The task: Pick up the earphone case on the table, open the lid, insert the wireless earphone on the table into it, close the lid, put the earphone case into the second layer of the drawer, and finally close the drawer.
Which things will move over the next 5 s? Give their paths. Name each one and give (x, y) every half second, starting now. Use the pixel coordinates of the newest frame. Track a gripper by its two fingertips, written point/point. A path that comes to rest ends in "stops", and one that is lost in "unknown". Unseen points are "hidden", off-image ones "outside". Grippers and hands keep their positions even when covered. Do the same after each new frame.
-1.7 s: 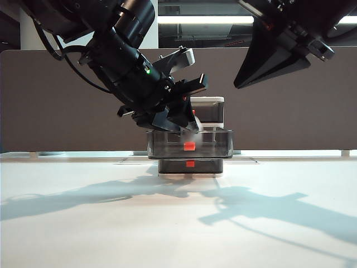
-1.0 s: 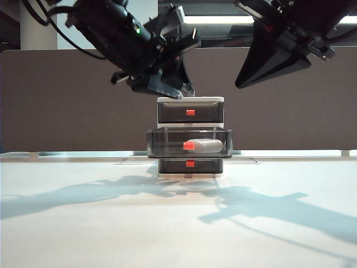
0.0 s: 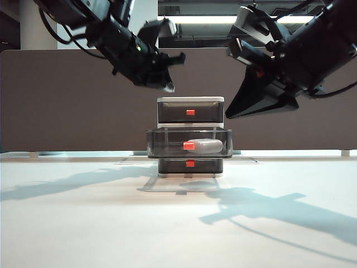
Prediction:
white earphone case: (204, 146) (206, 146) (208, 145) (205, 144) (202, 141) stops
robot's left gripper: (172, 87)/(173, 87) (174, 97)/(175, 97) (175, 97)/(176, 97) (175, 97)/(176, 97) (175, 97)/(176, 97) (175, 98)/(176, 98) (175, 98)/(176, 98) (170, 92)/(172, 91) (151, 42)/(152, 42) (108, 31)/(109, 31) (56, 24)/(57, 23)
robot's right gripper: (232, 114)/(232, 114) (218, 138)/(219, 138) (209, 136)/(209, 136) (202, 137)/(203, 137) (192, 138)/(193, 138) (201, 137)/(201, 137) (196, 133)/(197, 133) (209, 109)/(210, 109) (245, 68)/(245, 68) (270, 47)/(270, 47) (270, 48)/(270, 48)

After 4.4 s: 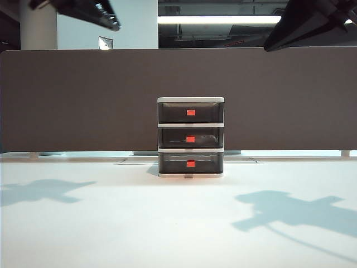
robot's left gripper: (111, 29)/(113, 28) (60, 27)/(62, 26) outside outside outside outside stops
robot's right gripper: (270, 46)/(270, 46) (270, 48)/(270, 48) (270, 48)/(270, 48) (270, 48)/(270, 48) (270, 48)/(270, 48) (270, 48)/(270, 48) (270, 48)/(270, 48) (272, 43)/(273, 43) outside outside outside

